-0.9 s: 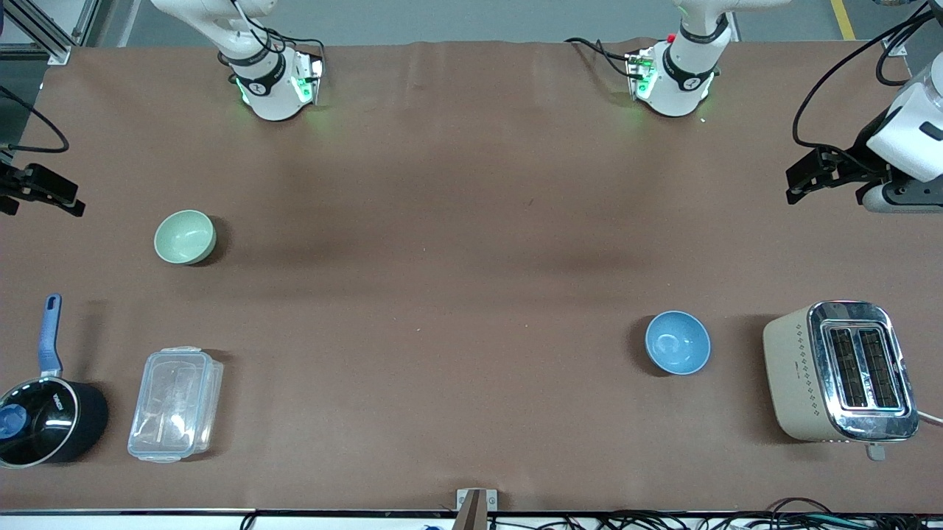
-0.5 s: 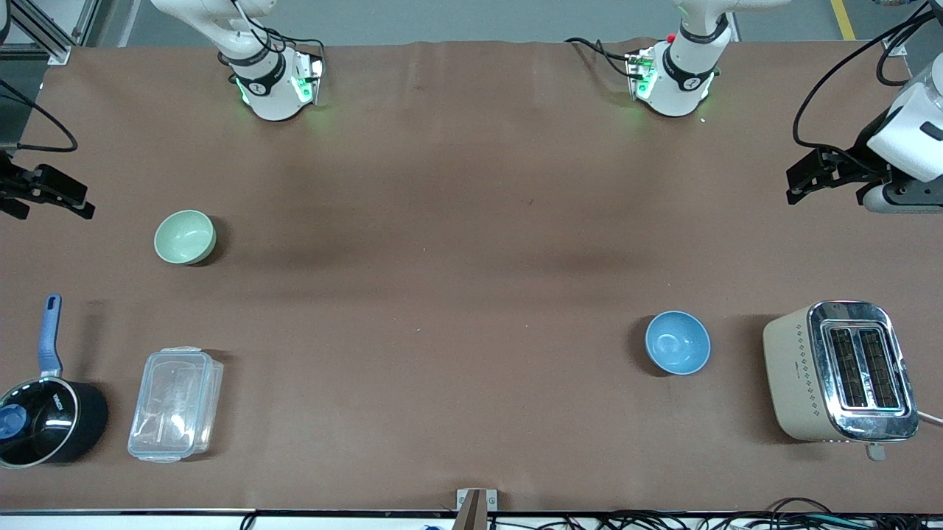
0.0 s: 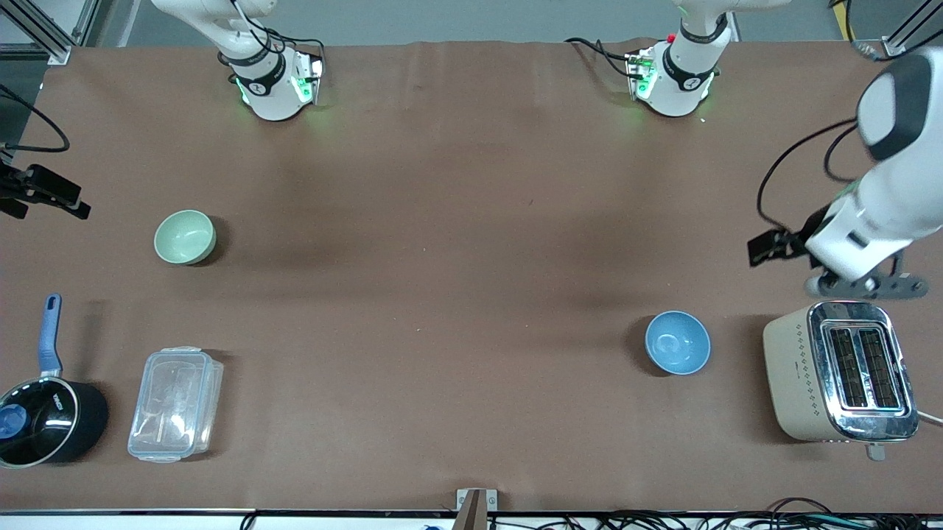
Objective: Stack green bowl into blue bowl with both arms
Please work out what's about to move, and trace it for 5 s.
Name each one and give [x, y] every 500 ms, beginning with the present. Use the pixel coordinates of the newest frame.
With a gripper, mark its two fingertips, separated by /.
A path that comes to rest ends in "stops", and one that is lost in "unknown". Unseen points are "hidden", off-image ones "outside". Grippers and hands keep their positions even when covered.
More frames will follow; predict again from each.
green bowl: [184, 237] [184, 237] [184, 237] [184, 237] [189, 243] [181, 243] [216, 240] [292, 236] [376, 235] [424, 239] [448, 249]
blue bowl: [678, 343] [678, 343] [678, 343] [671, 340] [603, 319] [513, 288] [459, 270] [447, 267] stops
robot's left gripper: [753, 261]/[809, 262] [713, 325]/[760, 326] [699, 345]/[727, 344] [698, 343]/[701, 343] [647, 327]/[649, 327] [542, 286]/[544, 286] [475, 264]/[477, 264] [469, 272]/[481, 270] [545, 315]/[587, 304] [678, 318]/[731, 310] [750, 261]/[812, 258]
robot's right gripper: [28, 214]/[86, 214] [41, 228]/[93, 232] [86, 250]/[128, 250] [131, 250]/[161, 248] [163, 247]/[173, 245] [156, 249]/[157, 249] [186, 243]/[187, 243] [267, 240]/[269, 240] [347, 232]/[349, 232] [403, 234]/[405, 234] [421, 243]/[423, 244]

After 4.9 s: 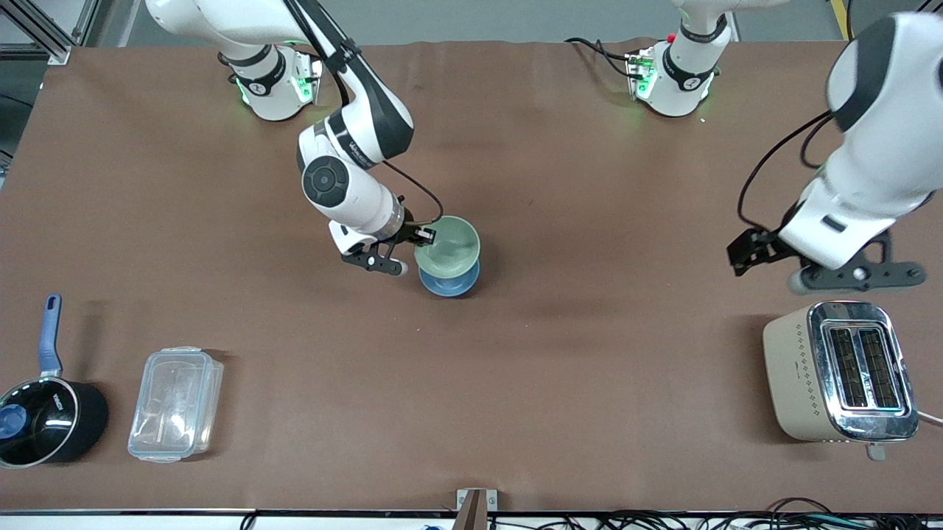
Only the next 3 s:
robot's left gripper: [739, 271]/[800, 268] [789, 215]/[854, 213] [782, 196]/[845, 193] [778, 195]/[841, 193] [776, 194]/[839, 192] stops
robot's right gripper: [420, 241]/[422, 242] [422, 252]/[423, 253] [420, 258]/[423, 258] [405, 244]/[431, 254] [239, 243]/[279, 251] [105, 248]/[151, 252] [71, 248]/[120, 251]

